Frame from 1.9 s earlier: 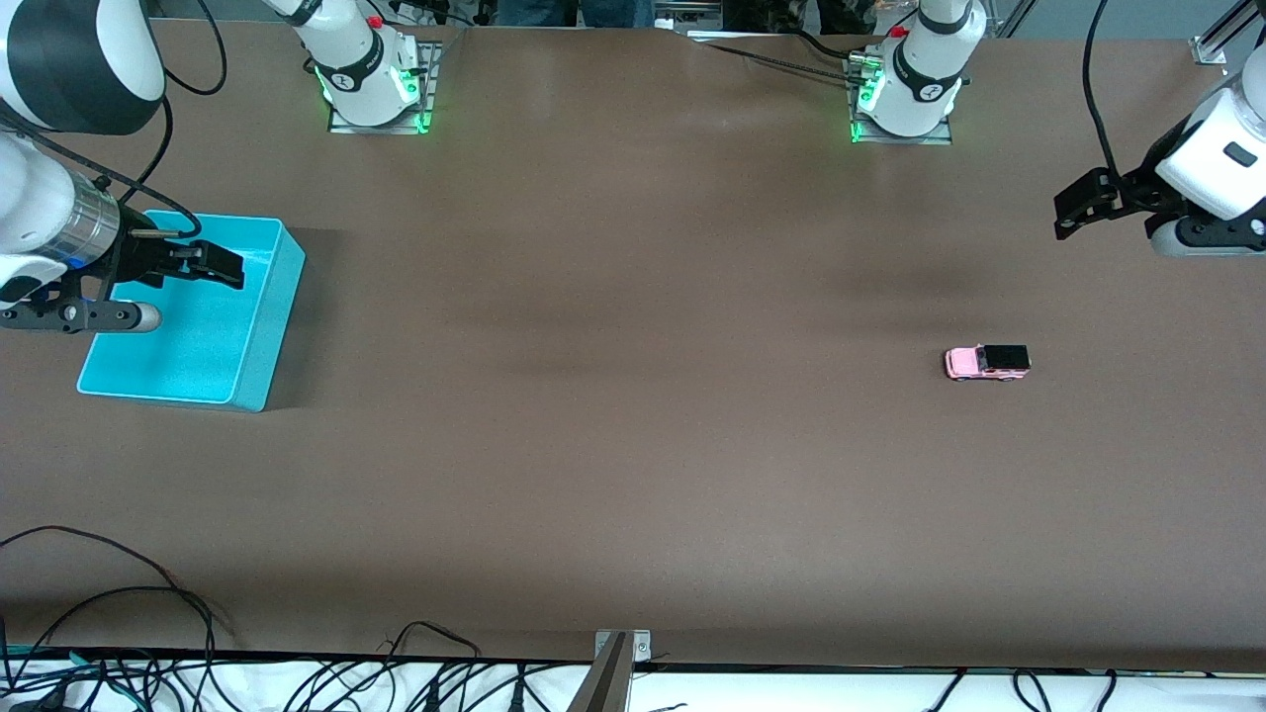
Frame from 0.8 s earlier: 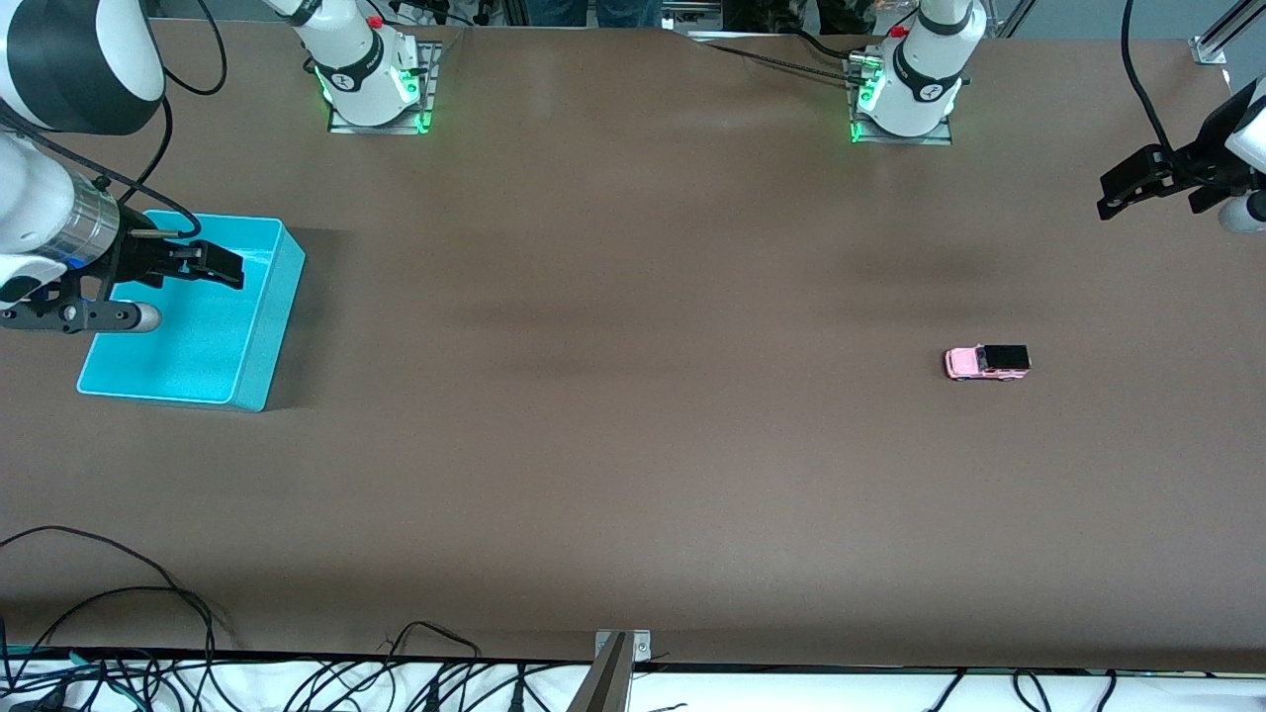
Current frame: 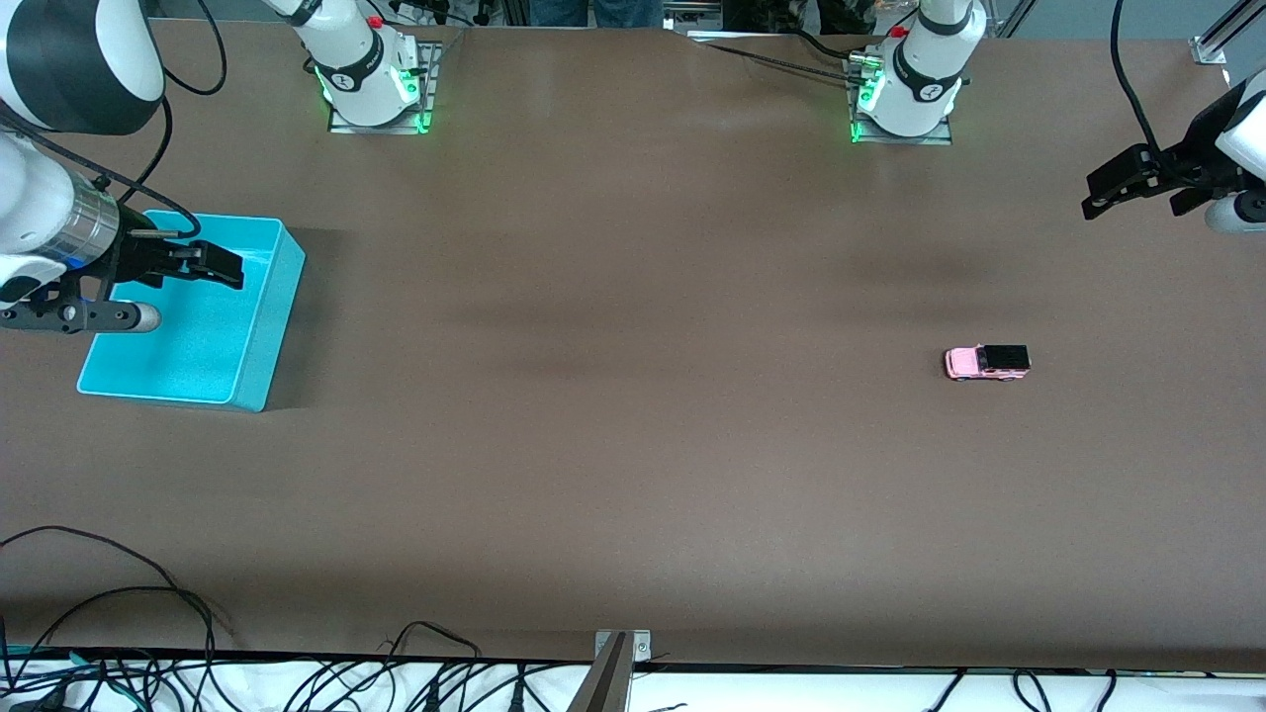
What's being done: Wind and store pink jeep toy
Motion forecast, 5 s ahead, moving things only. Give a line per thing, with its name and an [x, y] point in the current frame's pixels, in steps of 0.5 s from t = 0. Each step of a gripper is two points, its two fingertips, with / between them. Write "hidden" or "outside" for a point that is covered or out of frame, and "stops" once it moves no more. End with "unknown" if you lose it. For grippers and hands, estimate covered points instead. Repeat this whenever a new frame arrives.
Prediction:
robot's left gripper: [1088, 209]/[1169, 206] [1051, 203]/[1133, 205] [1022, 192]/[1107, 198] [1003, 191]/[1087, 200] [970, 184]/[1053, 197] [967, 184]/[1050, 198] [967, 187]/[1050, 201] [997, 196]/[1080, 205] [1048, 212]/[1131, 213] [1080, 224]/[1160, 220] [1082, 224]/[1161, 220]

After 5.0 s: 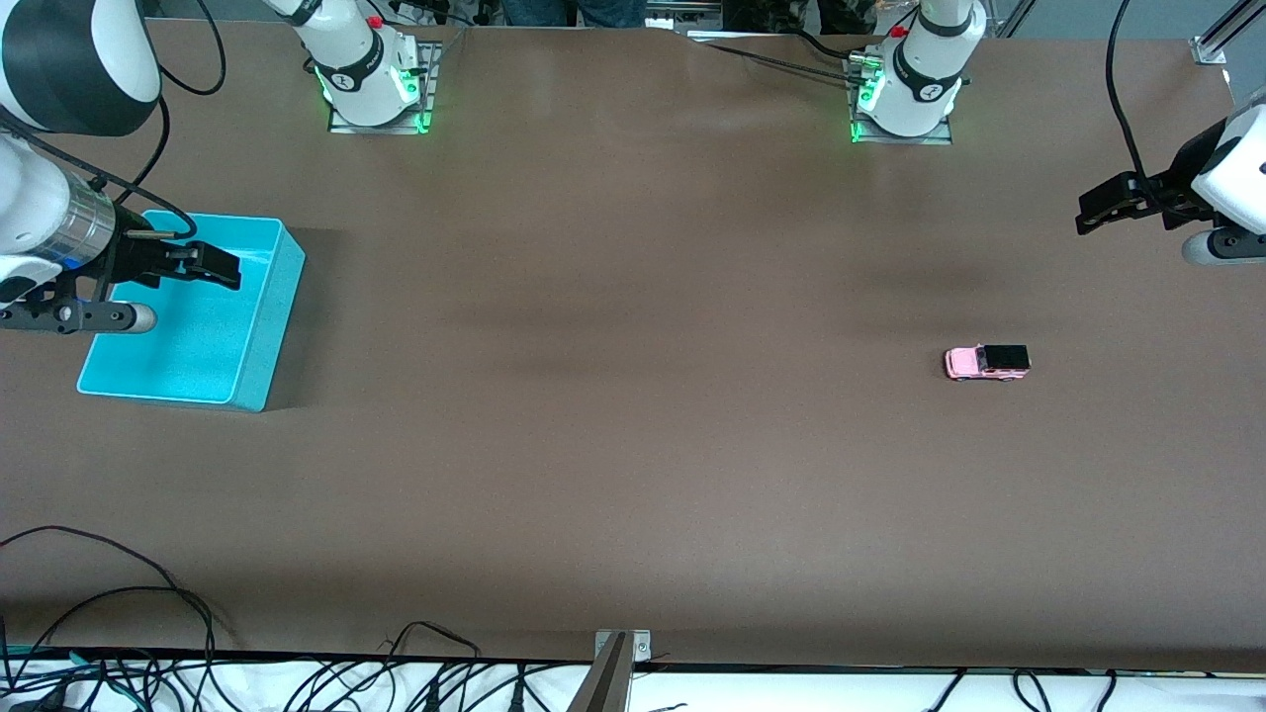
robot's left gripper: [1082, 224]/[1161, 220] [1081, 224]/[1160, 220] [1082, 224]/[1161, 220] [1082, 224]/[1161, 220] [1080, 224]/[1159, 220] [1082, 227]/[1160, 225] [1098, 229]/[1177, 227] [1103, 236]/[1180, 233] [1075, 267]/[1146, 266] [1011, 308]/[1070, 307] [986, 324]/[1040, 324]

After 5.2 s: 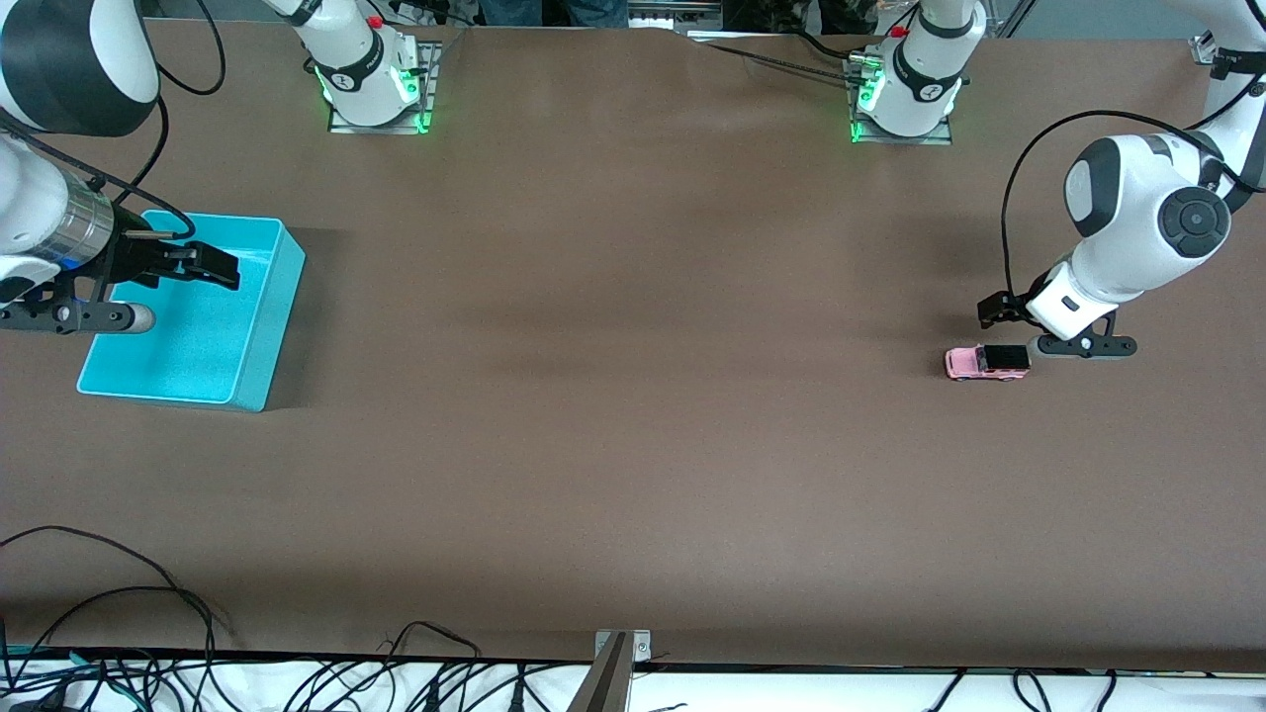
pink jeep toy: [987, 362] [987, 362] [987, 362] [987, 365] [987, 367] [978, 376] [953, 375] [945, 368] [961, 364] [991, 364] [1020, 363]
robot's left gripper: [985, 321]/[1041, 323] [972, 317]/[1024, 340] [985, 321]/[1017, 365] [995, 339]/[1015, 386] [989, 348]/[1003, 385] [982, 363]/[990, 389] [952, 362]/[957, 388] [939, 350]/[943, 376] [957, 349]/[961, 374] [997, 350]/[1002, 375] [1023, 350]/[1029, 375]

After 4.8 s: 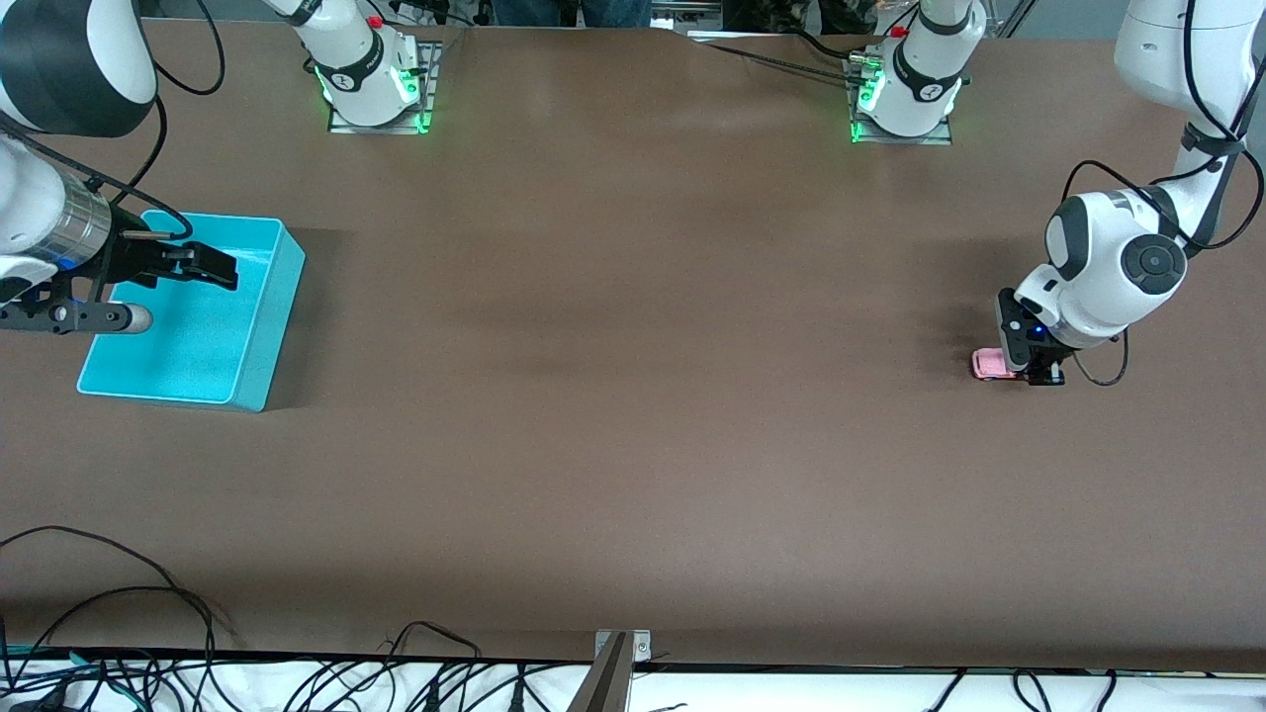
pink jeep toy: [1013, 364] [1031, 362] [1038, 362] [1034, 362] [1005, 360] [926, 356] [813, 350] [686, 342] [592, 334] [498, 325] [403, 316]
robot's left gripper: [1016, 350]/[1021, 376] [1036, 350]/[1042, 375] [1043, 350]/[1047, 375] [1040, 349]/[1045, 376] [1029, 340]/[1035, 388] [1033, 344]/[1043, 392] [1067, 336]/[1085, 386] [1073, 320]/[1093, 369] [1090, 305]/[1114, 355] [1097, 303]/[1123, 352] [1113, 306]/[1150, 355]

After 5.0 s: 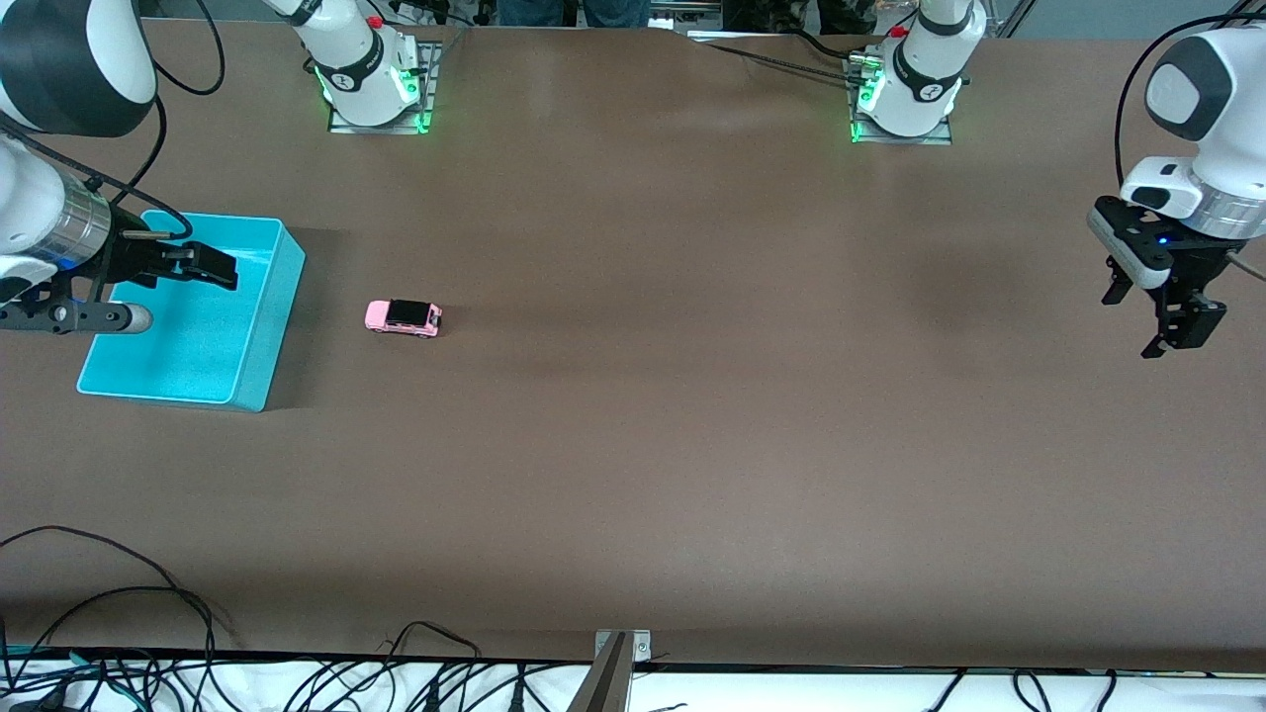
pink jeep toy: [403, 316] [401, 316] [398, 316] [398, 316] [398, 316] [398, 316] [398, 318] [399, 320] [394, 323] [339, 317] [250, 288]
robot's left gripper: [1113, 306]/[1150, 355] [1122, 291]/[1180, 341] [1127, 234]/[1205, 279] [1116, 174]/[1206, 204] [1091, 176]/[1182, 182] [1090, 189]/[1181, 193] [1091, 200]/[1178, 203] [1098, 202]/[1183, 204] [1094, 201]/[1179, 204] [1084, 199]/[1169, 203] [1071, 196]/[1156, 202]
robot's right gripper: [158, 281]/[231, 282] [158, 283]/[232, 278] [193, 305]/[257, 269] [273, 331]/[313, 280] [370, 333]/[395, 284] [385, 325]/[405, 279] [396, 337]/[413, 292] [395, 339]/[409, 301] [397, 335]/[407, 311] [348, 336]/[358, 307] [221, 307]/[232, 276]

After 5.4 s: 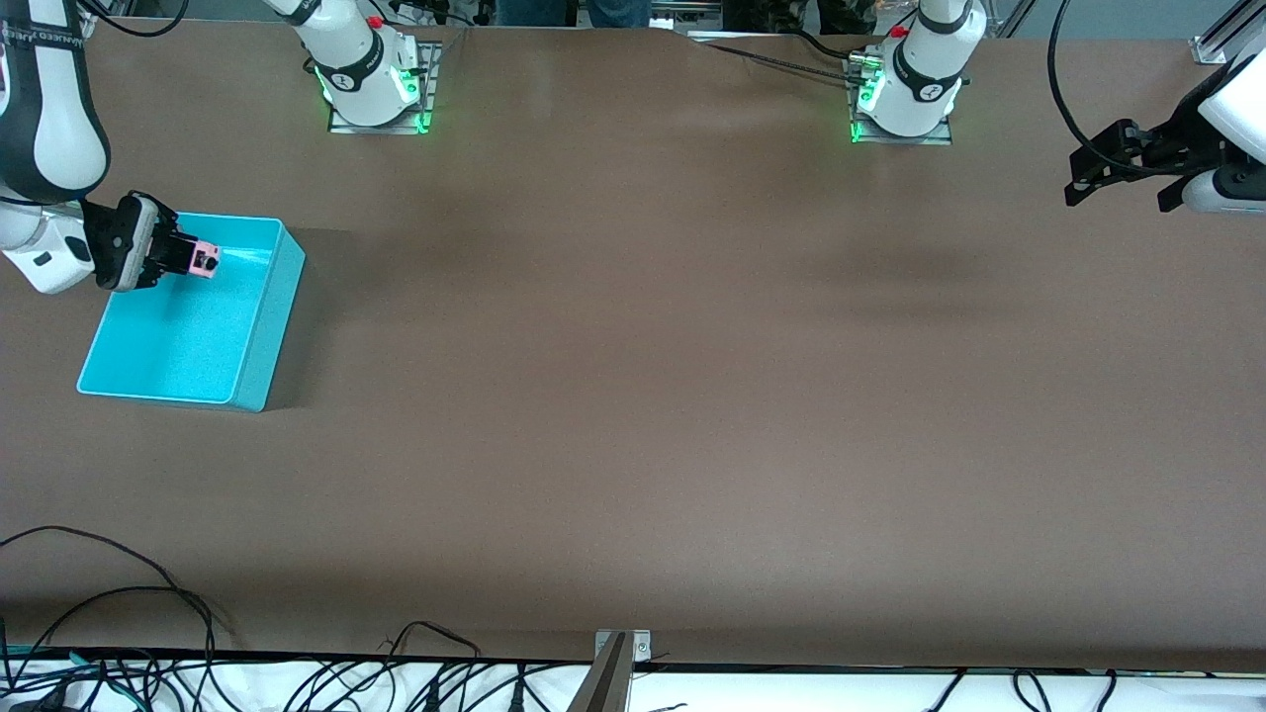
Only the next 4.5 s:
pink jeep toy: [178, 255] [194, 259] [216, 270] [226, 276] stops
robot's right gripper: [183, 270]/[192, 241] [195, 272]/[203, 245] [229, 286]/[235, 260] [228, 293]/[235, 261] [209, 318]/[218, 267] [191, 335]/[214, 281] [167, 317]/[218, 288] [146, 314]/[209, 303] [140, 316]/[209, 306] [126, 291]/[201, 287]

